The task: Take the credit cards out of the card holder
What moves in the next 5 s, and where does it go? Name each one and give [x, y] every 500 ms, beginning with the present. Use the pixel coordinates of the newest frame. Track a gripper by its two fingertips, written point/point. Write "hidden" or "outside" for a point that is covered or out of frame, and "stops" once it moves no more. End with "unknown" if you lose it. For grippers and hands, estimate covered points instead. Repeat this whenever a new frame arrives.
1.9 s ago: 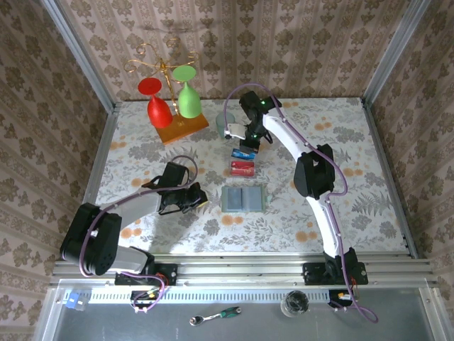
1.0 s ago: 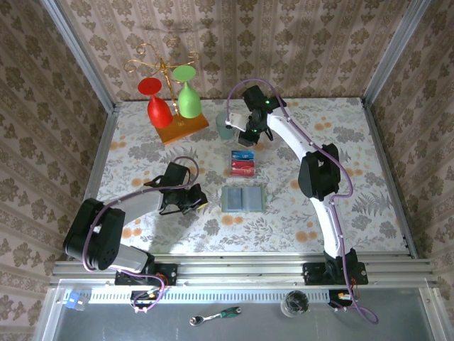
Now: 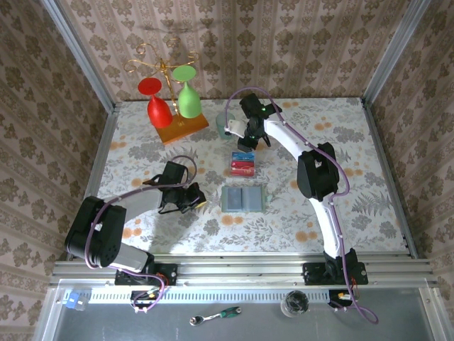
robot's left gripper: [205, 201]/[205, 201] [206, 201]/[206, 200] [214, 196]/[215, 196] [221, 197]/[222, 196] [224, 199]/[224, 199] [224, 200]/[224, 200] [224, 200]/[224, 200] [223, 200]/[224, 200] [223, 198]/[223, 198] [231, 193]/[233, 191] [231, 194]/[235, 192]
robot's right gripper: [241, 148]/[243, 143] [241, 147]/[243, 142] [237, 154]/[240, 149] [239, 178]/[244, 177] [233, 188]/[238, 189] [230, 195]/[237, 197] [231, 198]/[239, 200] [236, 198]/[244, 199] stops

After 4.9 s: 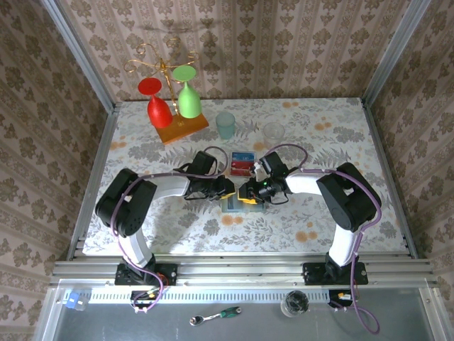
robot's left gripper: [231, 193]/[235, 191] [234, 194]/[237, 192] [235, 195]/[238, 193] [237, 194]/[240, 193] [241, 197]/[245, 195] [250, 195]/[256, 192] [253, 195]/[259, 192] [237, 189]/[242, 186] [227, 194]/[229, 192] [226, 197]/[227, 197] [226, 199]/[226, 198]
robot's right gripper: [239, 197]/[244, 200] [238, 197]/[244, 199] [239, 198]/[244, 200] [240, 197]/[245, 199] [244, 185]/[249, 187] [252, 178]/[258, 180] [255, 180]/[261, 182] [251, 185]/[257, 187] [241, 194]/[247, 196] [238, 192]/[243, 194] [235, 192]/[241, 195]

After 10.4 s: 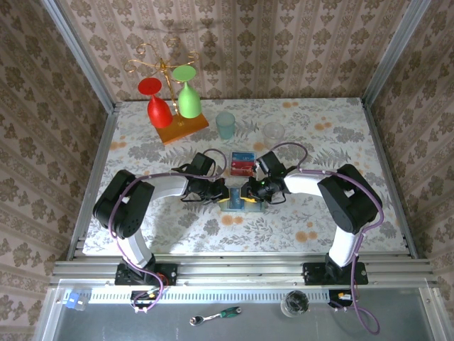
blue credit card: [237, 198] [237, 198] [238, 198] [240, 197] [240, 197] [244, 197] [250, 194] [255, 186] [254, 173] [247, 158] [245, 151]
robot's left gripper: [228, 198]/[229, 198] [228, 198]/[229, 198] [228, 198]/[229, 198] [228, 198]/[229, 198] [228, 198]/[229, 198] [228, 198]/[229, 198] [229, 198]/[229, 198] [229, 198]/[229, 198] [224, 200]/[224, 199] [213, 201]/[214, 201] [210, 200]/[210, 200]
robot's right gripper: [241, 196]/[245, 198] [242, 194]/[244, 195] [246, 196]/[247, 196] [246, 192]/[247, 193] [244, 196]/[246, 197] [247, 194]/[247, 195] [253, 191]/[254, 192] [258, 183]/[258, 183] [258, 172]/[258, 172] [248, 154]/[248, 154] [246, 147]/[246, 146]

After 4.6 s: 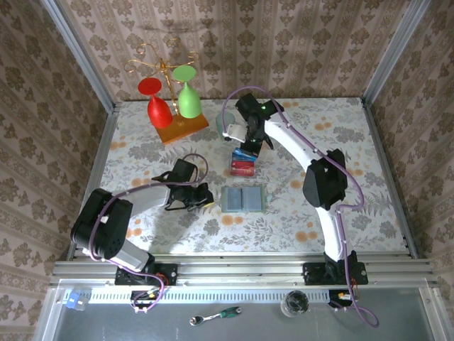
robot's left gripper: [212, 202]/[213, 201] [209, 201]/[210, 200] [211, 198]/[212, 198] [214, 195]/[214, 195] [221, 196]/[221, 196] [223, 199]/[224, 198] stops
robot's right gripper: [247, 152]/[247, 151] [247, 148]/[247, 148] [248, 150]/[249, 147] [248, 152]/[250, 149] [247, 167]/[250, 166] [242, 181]/[246, 181] [233, 187]/[239, 188] [228, 195]/[235, 197] [229, 199]/[236, 201] [234, 199]/[241, 201] [238, 200]/[244, 201]

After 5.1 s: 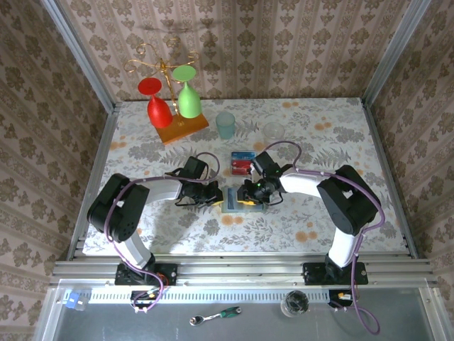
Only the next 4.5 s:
robot's left gripper: [222, 200]/[223, 200] [228, 194]/[231, 193] [230, 198]/[235, 195] [233, 196]/[238, 194] [235, 196]/[239, 195] [241, 191]/[245, 190] [250, 193]/[256, 191] [255, 197]/[262, 194] [251, 188]/[257, 185] [236, 187]/[241, 184]
robot's right gripper: [239, 199]/[244, 201] [240, 199]/[244, 201] [241, 198]/[244, 200] [241, 199]/[244, 200] [241, 198]/[244, 200] [248, 188]/[253, 190] [265, 187]/[273, 189] [270, 190]/[279, 192] [268, 194]/[275, 195] [268, 195]/[271, 196]

